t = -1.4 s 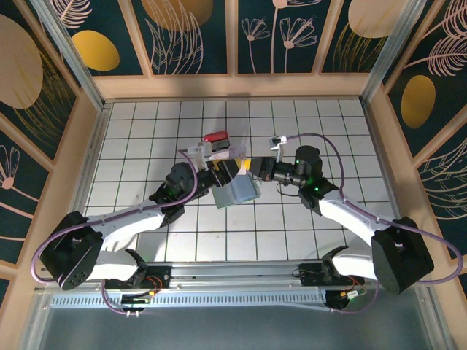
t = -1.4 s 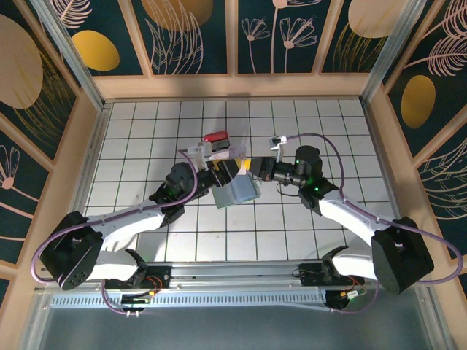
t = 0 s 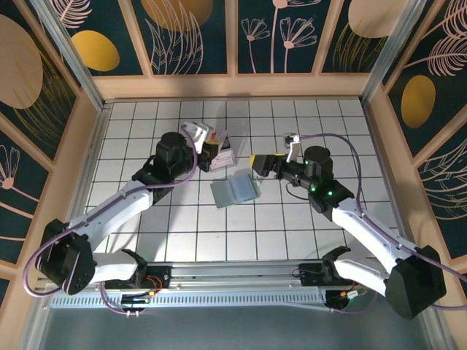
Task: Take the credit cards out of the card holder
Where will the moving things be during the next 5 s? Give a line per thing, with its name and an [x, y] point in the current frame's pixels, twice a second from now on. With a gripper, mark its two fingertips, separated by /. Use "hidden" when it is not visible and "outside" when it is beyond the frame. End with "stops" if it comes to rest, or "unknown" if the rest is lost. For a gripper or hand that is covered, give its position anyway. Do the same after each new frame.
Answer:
pale pink credit card: [218, 141] [220, 146] [222, 150] [221, 152] [221, 154] stops
robot's left gripper: [217, 143]/[217, 143] [220, 142]/[220, 142] [221, 154]/[221, 154] [221, 154]/[221, 155] [219, 153]/[219, 154] [218, 155]/[219, 155] [220, 154]/[220, 155] [220, 149]/[222, 153] [218, 147]/[220, 151] [201, 132]/[216, 152] [175, 137]/[199, 151]
robot's right gripper: [252, 158]/[266, 157] [265, 154]/[284, 155] [271, 153]/[292, 156] [273, 152]/[294, 155] [273, 152]/[294, 155] [273, 151]/[294, 155] [273, 151]/[294, 156] [273, 152]/[293, 156] [273, 151]/[294, 156] [280, 148]/[302, 153] [288, 149]/[311, 155]

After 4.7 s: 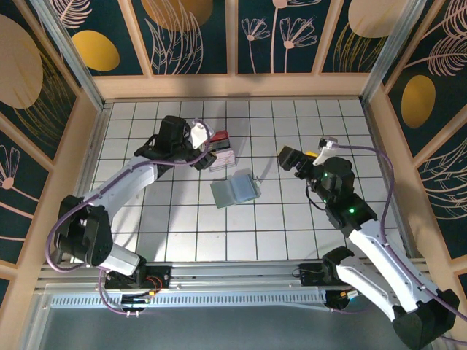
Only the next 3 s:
robot's left gripper: [194, 134]/[212, 154] [158, 144]/[186, 151] [126, 161]/[153, 155] [119, 165]/[146, 156] [124, 162]/[151, 157] stops
robot's right gripper: [284, 147]/[306, 153] [293, 155]/[317, 161] [309, 160]/[337, 166] [328, 159]/[354, 168] [326, 157]/[352, 165] [323, 159]/[349, 166] [318, 160]/[343, 165]

